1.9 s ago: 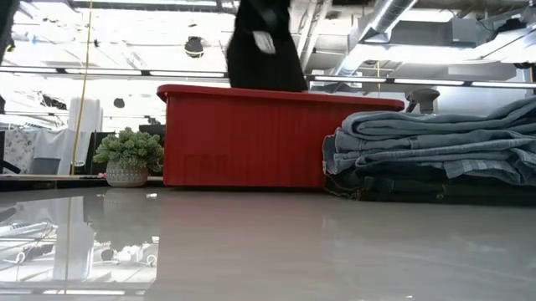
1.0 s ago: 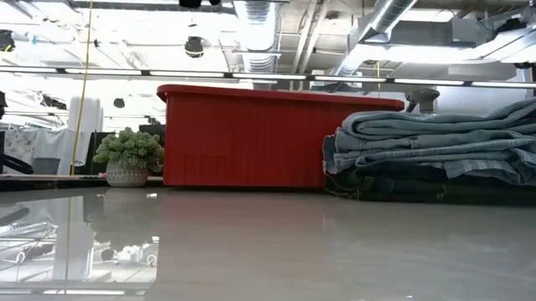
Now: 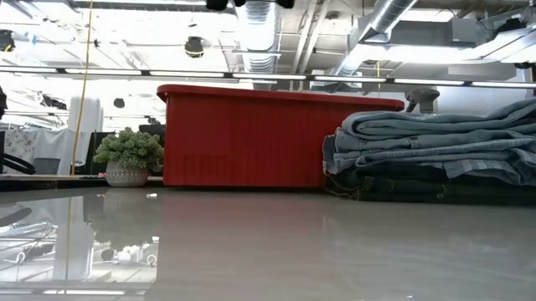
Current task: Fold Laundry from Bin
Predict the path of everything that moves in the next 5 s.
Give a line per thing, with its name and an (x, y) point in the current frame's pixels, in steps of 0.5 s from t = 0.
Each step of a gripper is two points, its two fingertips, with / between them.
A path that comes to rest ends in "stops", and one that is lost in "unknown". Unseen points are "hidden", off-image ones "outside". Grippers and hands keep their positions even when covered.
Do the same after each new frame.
black Puma shorts: (248, 2) (281, 35) (329, 50) (320, 71) (339, 71) (338, 70) (323, 68) (308, 67) (289, 60) (286, 63) (312, 54)
robot's left gripper: outside outside outside outside (323, 30)/(332, 30) (354, 50)/(365, 54) (337, 60)/(348, 65) (336, 68)/(346, 75) (322, 60)/(334, 68) (311, 41)/(313, 42) outside

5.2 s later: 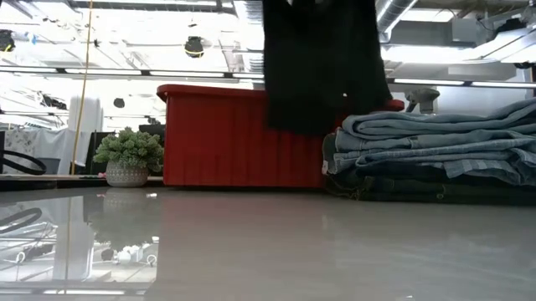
black Puma shorts: (322, 50) (295, 36) (271, 32) (268, 67) (264, 88) (230, 140) (215, 171) (209, 187) (209, 191) stops
robot's left gripper: outside outside outside outside outside (65, 11)/(65, 11) (95, 92)/(95, 92) (105, 108)/(110, 102) (100, 113)/(79, 112) (106, 171)/(79, 180) (108, 190)/(93, 195)
robot's right gripper: outside outside outside outside outside (332, 67)/(333, 67) (286, 106)/(287, 106) (293, 132)/(301, 132) (285, 132)/(293, 133) (284, 132)/(291, 133) (296, 138)/(289, 138)

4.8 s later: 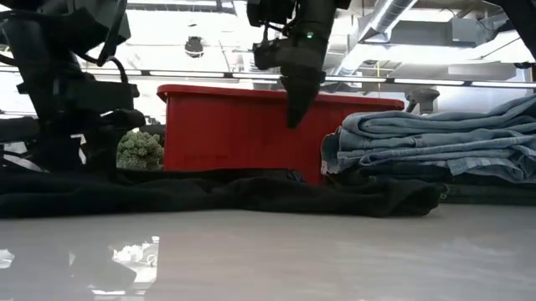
black Puma shorts: (209, 191) (209, 191) (209, 191) (206, 191) (202, 190) (198, 189) (197, 189) (197, 189) (197, 188) (193, 177) (219, 148)
robot's left gripper: (109, 189)/(88, 197) (107, 190)/(94, 195) (107, 190)/(94, 195) (104, 191)/(92, 196) (92, 169)/(92, 169) (58, 163)/(58, 163) (52, 163)/(52, 163) (56, 163)/(56, 163) (41, 165)/(41, 165) outside outside
robot's right gripper: (285, 132)/(287, 132) (292, 153)/(284, 152) (288, 164)/(280, 163) (302, 188)/(298, 188) (324, 187)/(324, 187) (301, 169)/(292, 168) (258, 158)/(243, 151) (261, 179)/(248, 173) (276, 199)/(275, 198) (305, 148)/(304, 148) (432, 97)/(430, 98)

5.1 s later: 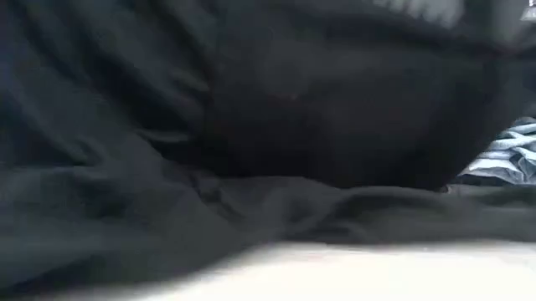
black Puma shorts: (226, 142) (251, 150) (237, 157) (224, 176) (214, 195) (218, 201) stops
robot's left gripper: outside outside outside outside (44, 149)/(44, 149) (99, 141)/(91, 142) (111, 138)/(102, 142) (99, 110)/(107, 93) (98, 118)/(107, 97) (67, 151)/(79, 133) (50, 176)/(66, 164)
robot's right gripper: (498, 63)/(494, 65) outside outside (344, 112)/(343, 113) (299, 149)/(299, 150) (290, 153)/(290, 155) (283, 154)/(286, 160) (294, 168)/(306, 174) (303, 172)/(317, 174) (317, 194)/(330, 193) (312, 194)/(325, 193)

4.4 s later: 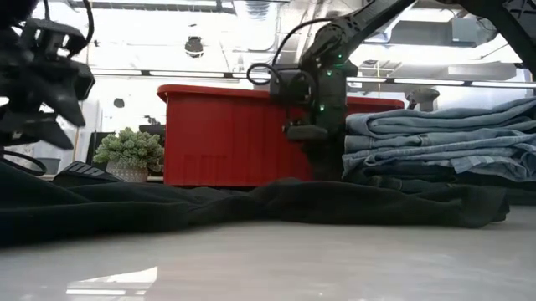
black Puma shorts: (218, 204) (218, 204) (218, 204) (218, 204) (195, 199) (178, 195) (176, 195) (176, 195) (176, 195) (179, 194) (182, 179)
robot's left gripper: (71, 143)/(81, 123) (58, 170)/(74, 157) (71, 175)/(88, 162) (77, 183)/(80, 181) (82, 135)/(83, 135) (54, 129)/(54, 129) (55, 129)/(55, 129) (55, 128)/(55, 128) (56, 128)/(56, 128) (59, 128)/(59, 128) (90, 96)/(90, 96)
robot's right gripper: (317, 194)/(330, 193) (312, 194)/(325, 193) (306, 193)/(319, 193) (307, 187)/(320, 187) (286, 155)/(298, 164) (258, 148)/(270, 158) (261, 177)/(275, 183) (262, 181)/(277, 184) (259, 181)/(274, 184) (269, 204)/(278, 205) (256, 154)/(256, 155)

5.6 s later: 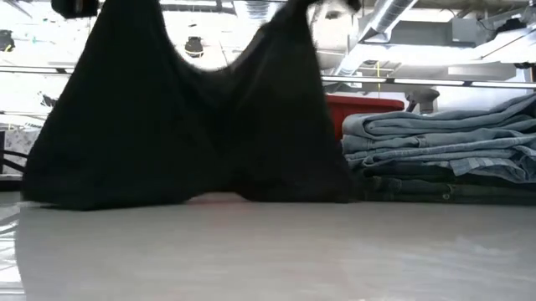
black Puma shorts: (193, 121) (229, 74) (275, 4) (264, 23) (245, 117) (226, 211) (234, 216) stops
robot's left gripper: outside outside outside outside (51, 81)/(51, 81) (80, 115)/(80, 115) (81, 141)/(96, 134) (102, 88)/(109, 65) (87, 97)/(93, 75) (95, 97)/(101, 75) (93, 98)/(99, 77)
robot's right gripper: (287, 14)/(288, 15) outside outside outside (315, 69)/(316, 70) (300, 139)/(301, 139) (293, 143)/(294, 143) (290, 139)/(308, 139) (394, 126)/(413, 136) (463, 212)/(497, 216) (443, 210)/(463, 214)

